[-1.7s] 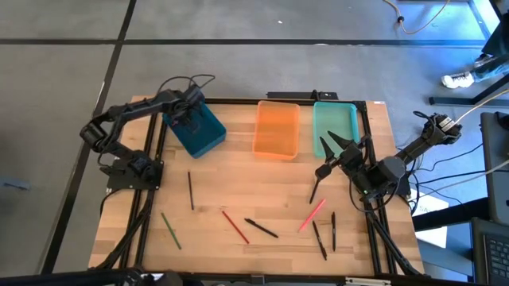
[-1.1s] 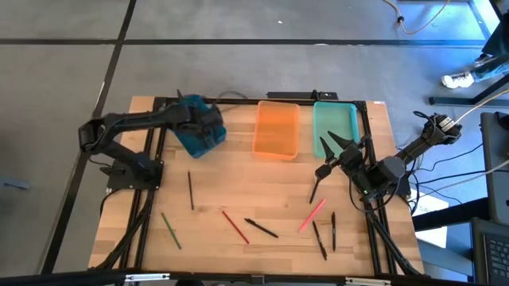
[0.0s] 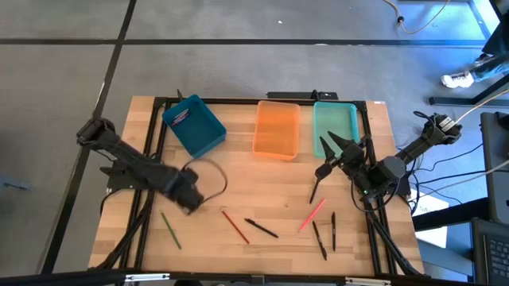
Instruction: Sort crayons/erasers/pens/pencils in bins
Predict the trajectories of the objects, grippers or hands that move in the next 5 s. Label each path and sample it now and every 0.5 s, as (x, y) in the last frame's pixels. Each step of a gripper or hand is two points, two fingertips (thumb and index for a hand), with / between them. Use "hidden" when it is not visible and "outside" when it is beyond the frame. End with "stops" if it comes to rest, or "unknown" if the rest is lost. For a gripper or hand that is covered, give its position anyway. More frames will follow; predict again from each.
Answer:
robot's left gripper: (177, 191)/(184, 198) (200, 215)/(201, 225) (218, 221)/(218, 232) (209, 206)/(212, 213) (208, 204)/(209, 210) (209, 206)/(209, 210) (207, 198)/(209, 201) (202, 199)/(204, 202) (193, 205)/(196, 209) stops
robot's right gripper: (321, 137)/(328, 132) (321, 137)/(328, 132) (321, 137)/(328, 132) (321, 137)/(328, 132) (321, 137)/(328, 132) (321, 137)/(328, 132) (321, 137)/(328, 132) (321, 137)/(328, 132) (314, 143)/(320, 137) (306, 196)/(304, 191) (304, 195)/(304, 194)

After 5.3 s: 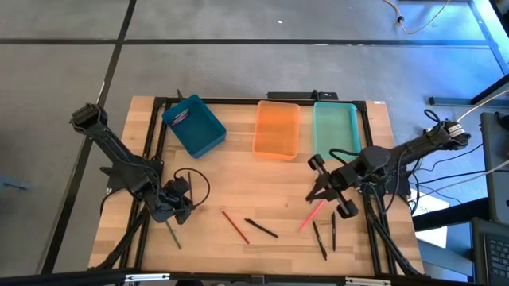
green pencil: (171, 230) (171, 230) (171, 230) (171, 230) (171, 230) (171, 230) (171, 230) (171, 230) (171, 230) (173, 229) (184, 220)
robot's left gripper: (193, 204)/(196, 208) (193, 204)/(196, 208) (193, 203)/(195, 207) (193, 203)/(195, 207) (193, 203)/(195, 207) (191, 205)/(193, 210) (180, 226)/(180, 232) (172, 229)/(169, 236) (171, 225)/(168, 231) (173, 225)/(173, 227) (186, 221)/(186, 221)
robot's right gripper: (307, 200)/(306, 199) (304, 198)/(304, 198) (291, 165)/(291, 165) (292, 151)/(292, 151) (292, 151)/(292, 150) (291, 152)/(291, 151) (290, 153)/(292, 148) stops

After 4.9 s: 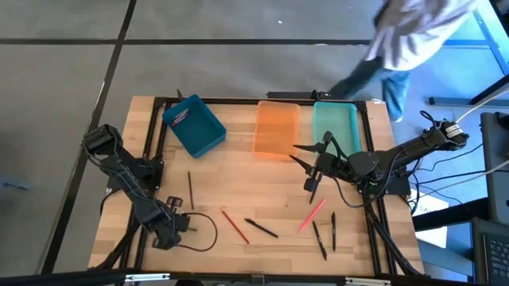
green pencil: (177, 226) (212, 195) (244, 153) (263, 127) (265, 119) (271, 128) (274, 133) stops
robot's left gripper: (178, 225)/(178, 225) (210, 200)/(210, 200) (248, 152)/(248, 152) (266, 126)/(266, 126) (265, 119)/(265, 120) (264, 120)/(268, 122) (232, 168)/(230, 173) (208, 178)/(211, 182) (187, 179)/(191, 182) (187, 182)/(192, 185) (190, 185)/(191, 185)
robot's right gripper: (289, 155)/(293, 146) (290, 154)/(294, 145) (294, 143)/(300, 134) (306, 134)/(314, 127) stops

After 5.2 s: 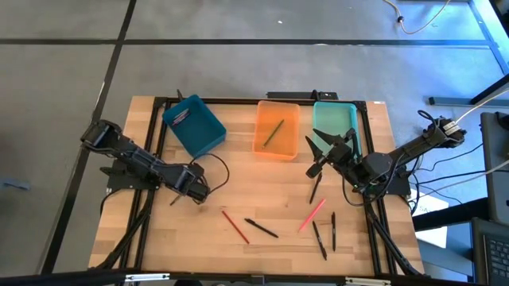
green pencil: (274, 133) (274, 133) (274, 133) (274, 133) (274, 133) (274, 133) (273, 140) (269, 179) (270, 195) (270, 195) (270, 189)
dark grey pencil: (185, 191) (202, 180) (247, 143) (273, 127) (269, 129) (270, 131) (269, 138) (264, 173) (271, 187) stops
orange plastic bin: (277, 130) (277, 130) (277, 130) (277, 130) (277, 130) (277, 130) (276, 138) (270, 176) (269, 180) (269, 180) (270, 173)
hand on the right: outside outside outside outside outside outside outside (150, 25)/(155, 29) (126, 78)/(133, 82) (78, 153)/(89, 156) (49, 227)/(59, 230)
robot's left gripper: (191, 185)/(192, 185) (211, 174)/(211, 174) (257, 137)/(258, 137) (280, 119)/(281, 119) (273, 122)/(274, 123) (273, 123)/(275, 125) (276, 140)/(278, 144) (263, 191)/(262, 196) (263, 178)/(263, 182) (268, 203)/(265, 208) (261, 209)/(259, 214)

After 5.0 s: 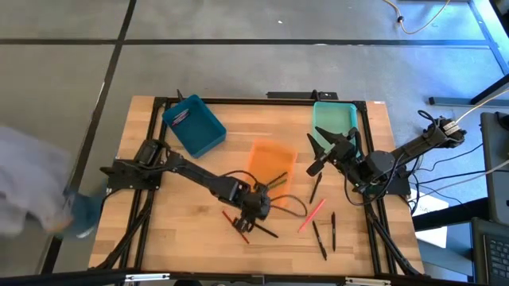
green pencil: (270, 189) (272, 168) (274, 161) stops
dark grey pencil: (271, 183) (274, 160) stops
red pencil: (235, 227) (235, 227) (235, 227) (235, 227) (235, 227) (234, 227) (234, 227) (234, 226) (235, 225) (256, 180) (276, 137)
orange plastic bin: (270, 173) (274, 150) stops
hand on the right: (49, 227)/(59, 230) outside outside outside outside outside outside (241, 66)/(234, 70) (320, 51)/(313, 54) outside outside
robot's left gripper: (261, 209)/(259, 214) (263, 184)/(262, 188) (256, 222)/(253, 226) (258, 218)/(255, 222) (256, 213)/(254, 217) (236, 219)/(233, 223) (235, 217)/(233, 221) (227, 219)/(224, 223) (229, 217)/(229, 218) (248, 178)/(248, 179) (270, 142)/(271, 143)

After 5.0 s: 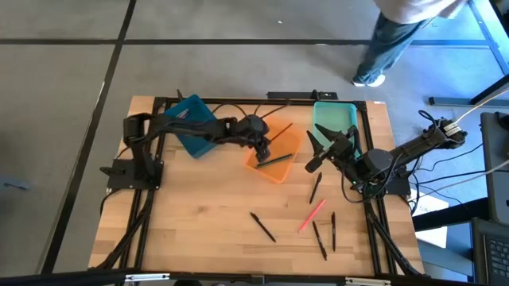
red pencil: (276, 137) (275, 157) hidden hidden (275, 158) (275, 158) (275, 158) hidden hidden hidden (274, 158)
pink pencil: (312, 215) (312, 215) (312, 215) (312, 215) (312, 215) (311, 212) (310, 207) (304, 191) (298, 176) (287, 156) (276, 141)
robot's left gripper: (270, 142)/(271, 143) (267, 142)/(269, 145) (297, 172)/(297, 177) (312, 200)/(312, 205) (309, 217)/(309, 223) (304, 211)/(304, 216) (301, 201)/(301, 203) (300, 195)/(300, 195) (297, 182)/(297, 182) (284, 150)/(284, 151) (265, 144)/(266, 145)
robot's right gripper: (308, 131)/(315, 125) (308, 131)/(315, 124) (319, 125)/(328, 120) (321, 127)/(330, 122) (319, 128)/(327, 122) stops

